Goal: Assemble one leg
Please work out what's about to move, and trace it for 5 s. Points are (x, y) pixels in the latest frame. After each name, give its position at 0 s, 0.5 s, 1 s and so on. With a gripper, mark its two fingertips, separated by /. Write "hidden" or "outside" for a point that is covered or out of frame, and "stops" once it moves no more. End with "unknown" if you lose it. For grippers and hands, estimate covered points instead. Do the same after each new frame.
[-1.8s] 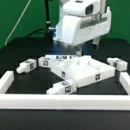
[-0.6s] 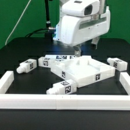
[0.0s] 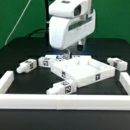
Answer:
white table leg: (63, 88) (63, 88) (63, 88) (63, 88) (63, 88) (63, 88) (63, 88) (54, 86) (37, 84) stops
gripper: (69, 58)/(79, 51) (69, 59)/(79, 52) (68, 58)/(87, 53) (65, 59)/(88, 56) (56, 74)/(79, 75) (54, 80)/(76, 83) (56, 88)/(75, 91) (57, 89)/(66, 90) (33, 85)/(41, 86) (29, 85)/(45, 86) (46, 65)/(68, 65)

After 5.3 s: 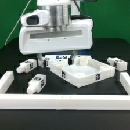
white square tabletop: (82, 71) (82, 71) (82, 71) (82, 71) (83, 71) (82, 72) (84, 75) (95, 80) (98, 82) stops
gripper: (46, 67)/(68, 65) (57, 68)/(70, 63) (57, 73)/(72, 68) (58, 79)/(73, 75) (64, 78)/(67, 77) (59, 77)/(61, 77) (58, 78)/(59, 78) (64, 82)/(66, 82) (70, 85)/(72, 85) (67, 85)/(75, 85) (71, 71)/(92, 71)

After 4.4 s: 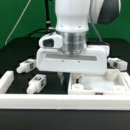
white table leg: (118, 64) (118, 64) (118, 64) (118, 64) (118, 64) (118, 64) (118, 64) (118, 64) (118, 64) (115, 57) (108, 53)
gripper: (68, 85)/(73, 85) (65, 78)/(85, 79) (84, 60)/(105, 59) (105, 58)/(122, 56) (110, 56)/(126, 55) (113, 56)/(129, 55) (115, 57)/outside (114, 58)/outside (110, 64)/(126, 66) (114, 64)/(121, 65) (102, 50)/(111, 52)

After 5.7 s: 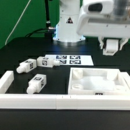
white table leg: (111, 47) (116, 46) (117, 59) (119, 62) (121, 66) (122, 70) (123, 75) (123, 75) (125, 75) stops
gripper: (105, 49)/(115, 49) (112, 43)/(123, 43) (112, 57)/(123, 57) (114, 59)/(125, 58) (116, 63)/(127, 62) (118, 67)/(129, 67) (118, 72)/(129, 71) (118, 71)/(129, 71) (113, 73)/outside (119, 68)/outside (113, 74)/outside

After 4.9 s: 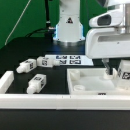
white square tabletop: (98, 83) (99, 83) (100, 84) (100, 84) (100, 84) (100, 84) (100, 84) (100, 84) (100, 84) (100, 85) (100, 85)
gripper: (113, 74)/outside (117, 73)/outside (119, 72)/outside (122, 72)/outside (119, 71)/outside (114, 68)/outside (115, 69)/outside (121, 69)/outside (119, 67)/(129, 69) (123, 68)/(129, 71) (118, 68)/outside

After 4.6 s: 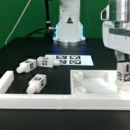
gripper: (124, 68)/(129, 71) (117, 68)/outside (114, 69)/outside (115, 71)/outside (120, 71)/outside (121, 70)/(127, 74) (122, 68)/outside (120, 67)/outside (109, 69)/outside (114, 71)/outside (121, 72)/outside

